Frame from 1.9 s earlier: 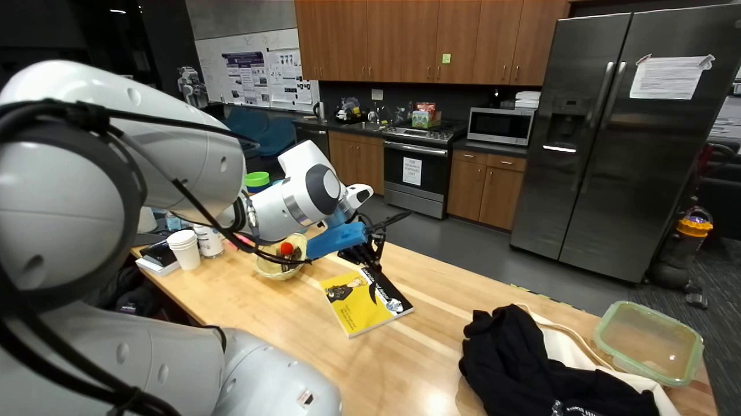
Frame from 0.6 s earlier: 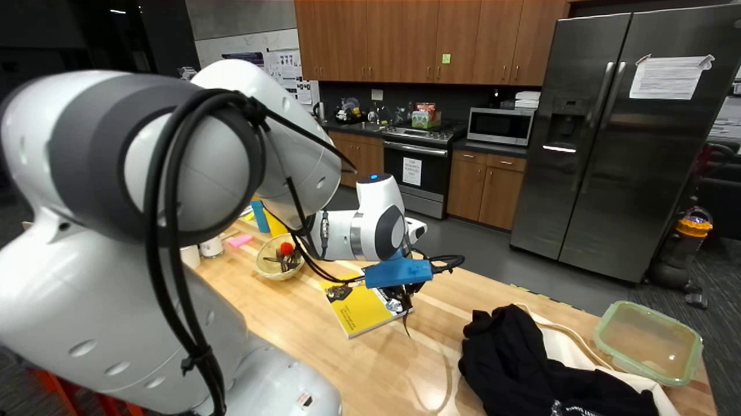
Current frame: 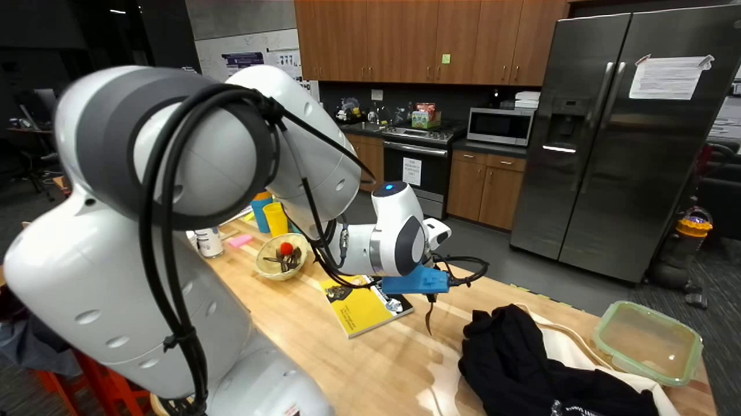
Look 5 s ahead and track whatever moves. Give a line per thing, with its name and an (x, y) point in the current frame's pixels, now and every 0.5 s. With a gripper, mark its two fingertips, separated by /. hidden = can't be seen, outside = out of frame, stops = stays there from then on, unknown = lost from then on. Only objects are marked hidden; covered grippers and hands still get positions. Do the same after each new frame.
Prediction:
gripper: (434, 299)/(432, 299) (441, 311)/(439, 311) (443, 325)/(441, 326) (437, 331)/(435, 331) (430, 346)/(428, 346) (441, 345)/(439, 345) (439, 336)/(438, 337) (430, 327)/(428, 328) (413, 326)/(412, 327) (406, 337)/(404, 337) (408, 341)/(406, 342)

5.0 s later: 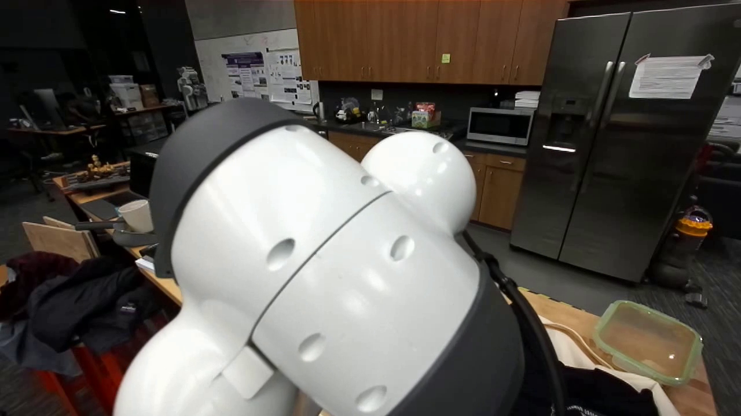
gripper: (408, 341)/(406, 342) (402, 336)/(401, 337) (394, 329)/(392, 330) (386, 324)/(384, 324) (378, 316)/(376, 317) (370, 291)/(368, 291) (357, 273)/(355, 273) (341, 260)/(339, 261) (330, 252)/(328, 253) (324, 251)/(322, 252) (319, 249)/(318, 250)

